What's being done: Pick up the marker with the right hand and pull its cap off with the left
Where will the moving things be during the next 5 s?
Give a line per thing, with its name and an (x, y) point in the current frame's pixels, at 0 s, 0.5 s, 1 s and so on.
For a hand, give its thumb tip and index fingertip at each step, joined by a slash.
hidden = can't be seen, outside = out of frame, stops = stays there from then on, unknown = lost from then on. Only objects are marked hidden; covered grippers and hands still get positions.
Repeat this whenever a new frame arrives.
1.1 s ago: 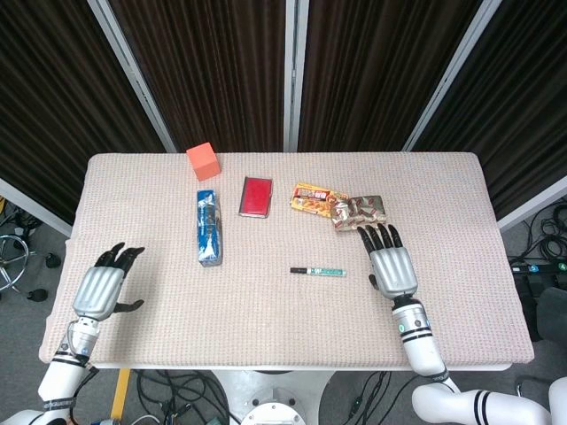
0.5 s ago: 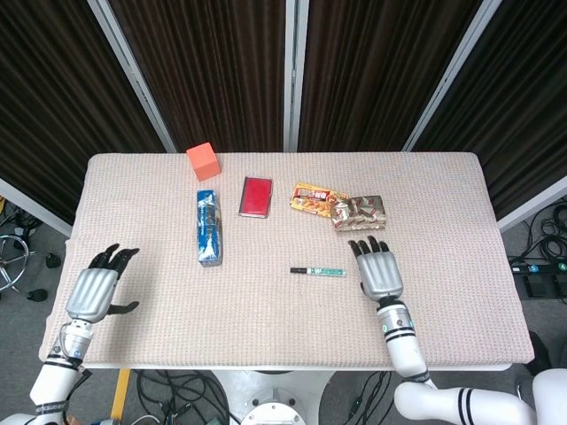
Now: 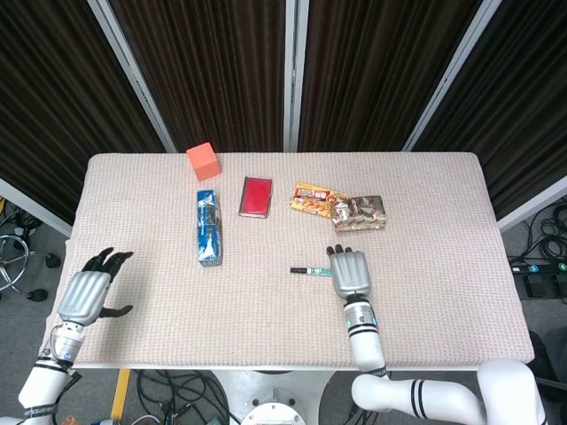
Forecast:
green and white marker: (319, 272) (319, 272) (319, 272) (320, 272) (321, 271) (315, 260) (297, 243) (278, 237) (271, 239) (267, 242) (266, 243)
black marker cap: (299, 270) (299, 270) (299, 270) (299, 272) (301, 274) (294, 261) (275, 245) (255, 239) (249, 242) (245, 245) (243, 245)
left robot hand: (132, 307)/(132, 253) (136, 307)/(138, 254) (135, 310)/(137, 257) (136, 311)/(137, 258) (136, 311)/(137, 259) (140, 302)/(141, 249) (157, 279)/(157, 230) (198, 256)/(201, 219) (222, 260)/(223, 228) (233, 259)/(232, 231) (241, 259)/(238, 235)
right robot hand: (337, 279)/(329, 248) (332, 277)/(324, 251) (330, 276)/(321, 251) (330, 275)/(322, 254) (330, 274)/(323, 253) (325, 264)/(317, 243) (308, 247)/(301, 225) (285, 242)/(279, 219) (278, 244)/(272, 222) (274, 247)/(268, 224) (273, 247)/(266, 225)

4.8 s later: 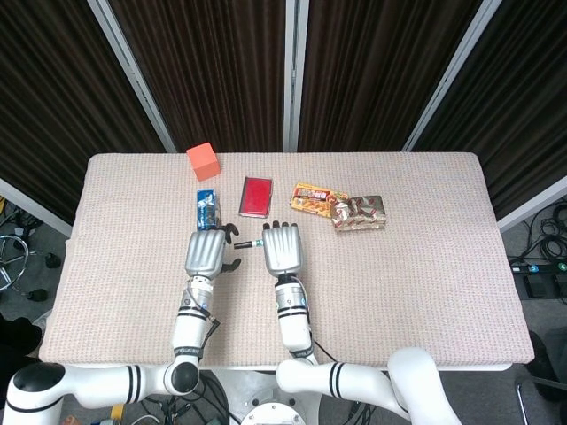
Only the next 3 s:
green and white marker: (266, 243) (266, 243) (265, 243) (265, 243) (292, 240) (318, 259) (316, 261)
black marker cap: (243, 245) (243, 245) (242, 246) (242, 246) (228, 246) (210, 275) (221, 284)
left robot hand: (239, 260)/(237, 234) (242, 257)/(238, 236) (240, 254)/(236, 238) (239, 250)/(237, 243) (224, 251)/(221, 243) (207, 279)/(204, 273) (206, 286)/(200, 256)
right robot hand: (273, 247)/(266, 225) (273, 247)/(266, 225) (272, 248)/(265, 226) (272, 248)/(265, 227) (297, 245)/(289, 223) (323, 265)/(316, 243) (319, 267)/(310, 239)

